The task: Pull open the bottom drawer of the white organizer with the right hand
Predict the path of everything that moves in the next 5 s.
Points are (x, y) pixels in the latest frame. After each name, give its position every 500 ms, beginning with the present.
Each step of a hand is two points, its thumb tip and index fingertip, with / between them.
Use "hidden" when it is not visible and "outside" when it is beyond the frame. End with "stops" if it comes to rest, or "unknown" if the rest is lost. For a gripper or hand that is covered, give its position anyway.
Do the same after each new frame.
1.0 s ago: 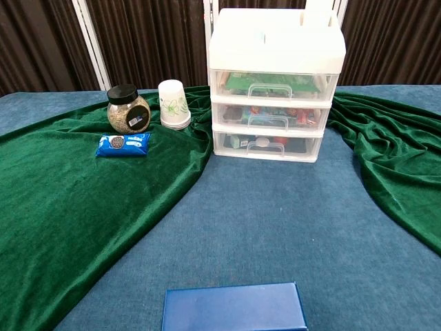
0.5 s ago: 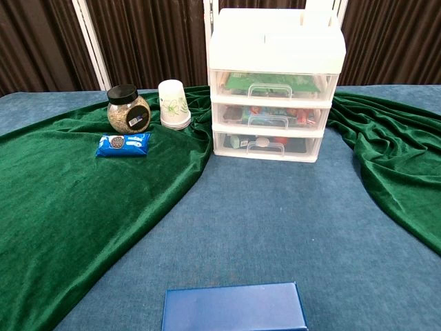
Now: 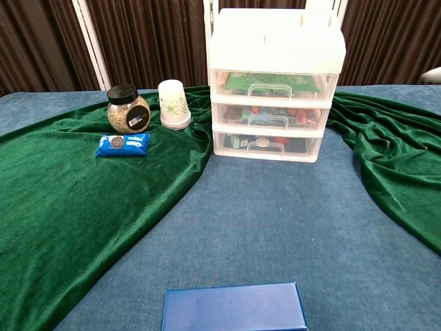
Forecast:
right robot hand: (440, 101)/(422, 77) (321, 146)/(309, 124) (271, 162)/(264, 146) (250, 162)/(249, 151) (249, 156)/(249, 149) (252, 157)/(253, 150) (254, 155)/(249, 150) (254, 154)/(245, 151) (255, 153)/(247, 151) (255, 149)/(248, 150) (253, 149)/(245, 150)

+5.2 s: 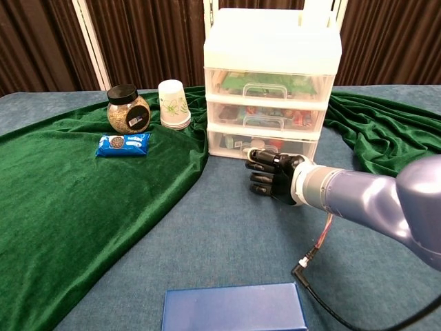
clear bottom drawer: (263, 138) (262, 141) (262, 143) (262, 143) (262, 143) (262, 143) (262, 143) (262, 144) (261, 146) (258, 155) (260, 168)
right robot hand: (252, 150)/(243, 150) (254, 156)/(243, 154) (258, 161)/(243, 157) (266, 156)/(249, 148) (283, 142)/(266, 127) (300, 151)/(282, 136) (303, 156)/(286, 143) (304, 157)/(288, 143) (304, 161)/(289, 147) (302, 164)/(287, 160) (309, 175)/(294, 176)

